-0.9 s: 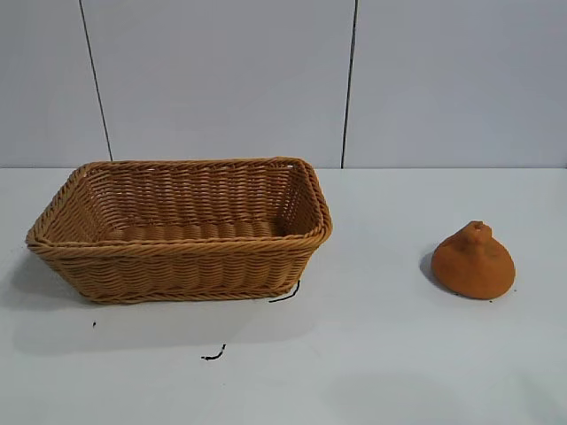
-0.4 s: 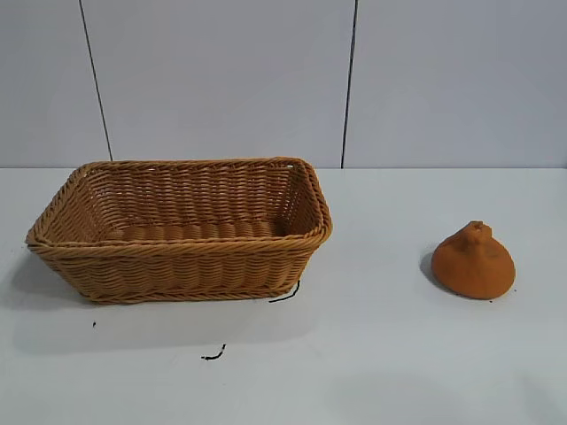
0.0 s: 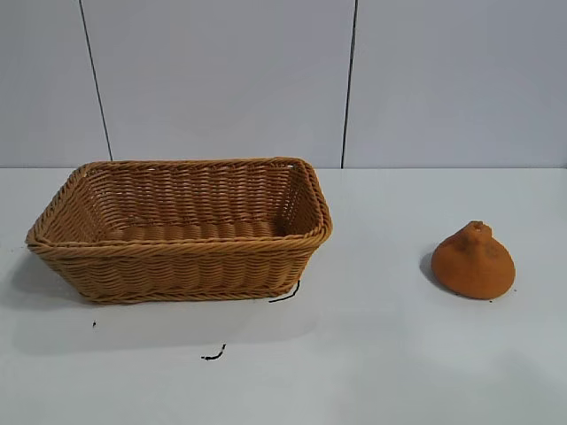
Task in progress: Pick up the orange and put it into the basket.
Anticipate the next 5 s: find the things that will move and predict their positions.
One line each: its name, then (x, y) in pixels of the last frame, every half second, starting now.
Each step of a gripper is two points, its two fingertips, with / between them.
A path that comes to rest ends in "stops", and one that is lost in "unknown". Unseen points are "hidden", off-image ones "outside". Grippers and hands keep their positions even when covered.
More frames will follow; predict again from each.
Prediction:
orange with knobby top: (473, 261) (473, 261) (473, 261) (474, 260) (484, 226) (427, 118) (332, 110) (214, 188) (221, 224) (222, 233) (222, 233)
black robot gripper: outside outside (460, 220)/(546, 221) (463, 254)/(524, 250) (485, 240)/(505, 232) (427, 134)/(447, 125) (333, 126)/(351, 117) (216, 201)/(232, 191) (202, 186)/(261, 173) (301, 135)/(370, 124) (408, 117)/(479, 111)

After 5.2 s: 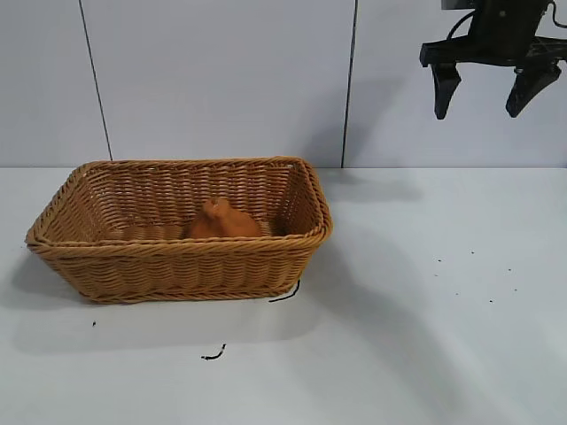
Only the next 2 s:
black robot gripper: (440, 120)/(513, 117) (480, 152)/(561, 151) (562, 187)/(565, 187) outside outside

